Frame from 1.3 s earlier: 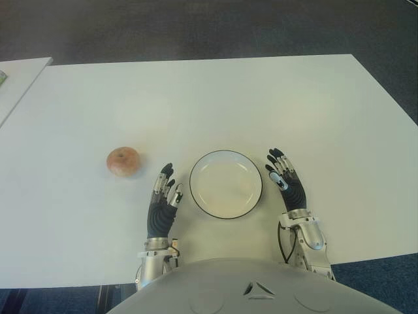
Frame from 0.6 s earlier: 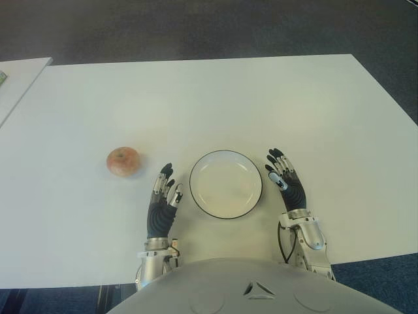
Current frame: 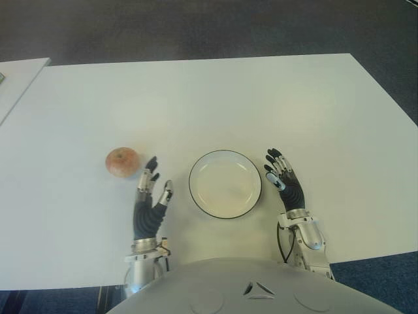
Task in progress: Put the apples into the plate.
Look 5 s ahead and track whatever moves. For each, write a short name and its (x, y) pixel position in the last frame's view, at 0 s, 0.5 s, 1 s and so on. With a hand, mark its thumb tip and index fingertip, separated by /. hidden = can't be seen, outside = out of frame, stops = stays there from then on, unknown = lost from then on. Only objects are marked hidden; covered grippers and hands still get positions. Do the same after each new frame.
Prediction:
left robot hand: (170, 182)/(155, 158) (159, 180)/(140, 150) (148, 179)/(124, 142) (138, 177)/(109, 133) (129, 175)/(105, 136) (126, 175)/(105, 140) (127, 174)/(107, 140) (129, 172)/(110, 138) (131, 170)/(112, 136) (134, 168)/(114, 135) (138, 166)/(119, 132)

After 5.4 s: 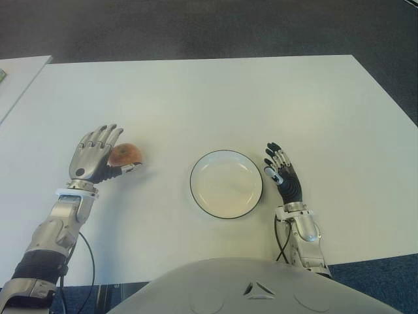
red apple: (125, 158) (125, 158) (126, 158) (126, 158) (127, 155) (126, 153) (125, 152) (123, 150) (122, 149) stops
left robot hand: (140, 164)/(122, 130) (145, 163)/(127, 129) (150, 164)/(134, 130) (156, 165)/(142, 132) (157, 161)/(143, 129) (157, 158)/(141, 127) (156, 157)/(139, 127) (153, 156)/(136, 127) (149, 156)/(132, 128) (145, 155)/(130, 135) (145, 155)/(130, 135)
right robot hand: (265, 168)/(268, 145) (266, 168)/(269, 144) (266, 168)/(270, 144) (268, 168)/(271, 144) (268, 171)/(272, 147) (273, 173)/(275, 149) (281, 177)/(282, 152) (286, 178)/(287, 154) (291, 178)/(293, 154) (295, 177)/(295, 154) (295, 177)/(297, 154)

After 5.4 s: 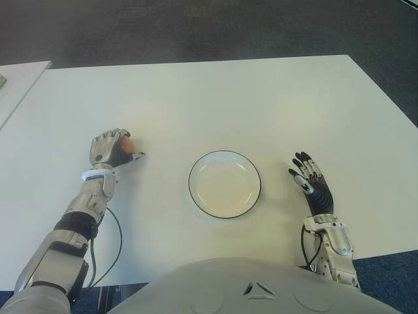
red apple: (120, 147) (117, 150) (112, 154) (118, 136) (123, 118) (135, 116) (166, 126) (196, 137) (215, 146) (218, 154) (213, 159)
left robot hand: (145, 154)/(129, 135) (142, 158)/(127, 138) (138, 164)/(124, 143) (145, 151)/(132, 123) (152, 138)/(140, 103) (164, 138)/(154, 101) (190, 149)/(184, 114) (215, 160)/(213, 126) (232, 169)/(232, 137) (234, 174)/(233, 144) (230, 177)/(229, 151)
right robot hand: (295, 177)/(297, 154) (295, 174)/(296, 152) (295, 171)/(296, 149) (292, 167)/(293, 147) (288, 164)/(291, 144) (286, 163)/(289, 143) (284, 163)/(288, 143) (283, 163)/(287, 143) stops

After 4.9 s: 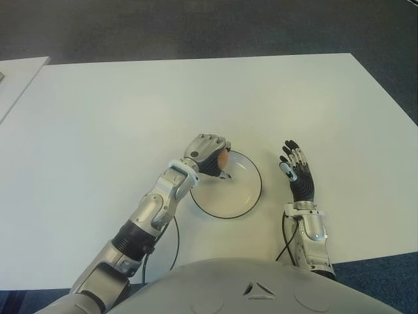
red apple: (213, 159) (215, 160) (218, 162) (220, 167) (222, 178) (223, 189) (218, 192) (210, 183) (207, 176) (214, 174) (219, 165)
left robot hand: (230, 177)/(229, 150) (232, 178)/(230, 151) (235, 180)/(234, 154) (241, 184)/(236, 155) (244, 183)/(241, 147) (246, 180)/(245, 139) (237, 164)/(233, 121) (183, 120)/(162, 91) (146, 134)/(133, 120) (157, 158)/(147, 143) (167, 174)/(157, 160)
right robot hand: (281, 164)/(286, 142) (281, 164)/(286, 143) (280, 164)/(286, 142) (281, 163)/(286, 142) (281, 162)/(286, 141) (281, 161)/(286, 141) (278, 160)/(285, 141) (275, 161)/(283, 141) (273, 161)/(281, 140) (270, 164)/(278, 140) (266, 169)/(273, 143)

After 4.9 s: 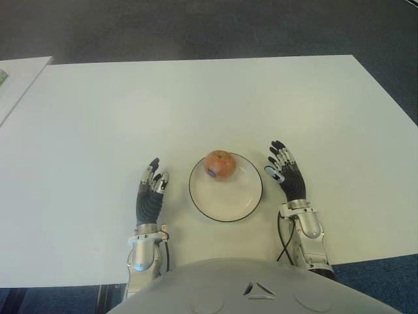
left robot hand: (167, 173)/(157, 160) (170, 177)/(158, 162) (173, 180)/(158, 165) (175, 184)/(159, 168) (175, 186)/(163, 171) (176, 185)/(167, 172) (175, 177)/(169, 164) (173, 169)/(168, 155) (170, 171)/(156, 156) (165, 178)/(150, 161) (162, 183)/(147, 165)
right robot hand: (266, 168)/(273, 143) (266, 173)/(271, 146) (265, 179)/(268, 150) (266, 183)/(267, 152) (267, 178)/(268, 149) (266, 171)/(267, 143) (263, 163)/(265, 136) (259, 160)/(262, 134) (256, 166)/(261, 139) (259, 171)/(261, 143) (260, 174)/(262, 145)

